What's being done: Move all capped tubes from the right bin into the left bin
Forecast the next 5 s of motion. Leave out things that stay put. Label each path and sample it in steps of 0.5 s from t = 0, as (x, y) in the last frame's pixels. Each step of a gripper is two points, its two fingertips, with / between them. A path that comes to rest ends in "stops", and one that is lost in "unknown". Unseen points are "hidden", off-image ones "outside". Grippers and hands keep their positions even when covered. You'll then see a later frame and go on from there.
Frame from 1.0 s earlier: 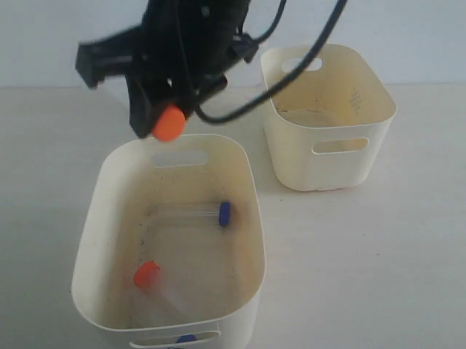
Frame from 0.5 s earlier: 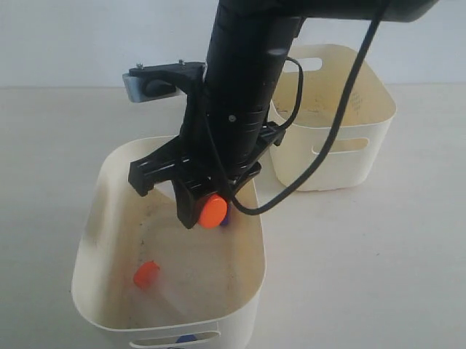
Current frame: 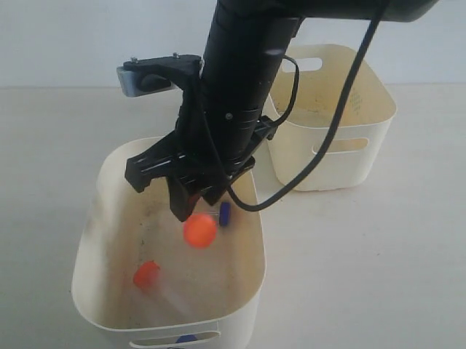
clear tube with orange cap and white label: (183, 214) (199, 261) (205, 280) stops
robot's right gripper: (165, 211)/(196, 196) (181, 203)/(181, 203) (179, 200)/(179, 200) (128, 116)/(128, 116) (147, 5)/(147, 5) (416, 86)/(416, 86) outside outside outside outside outside

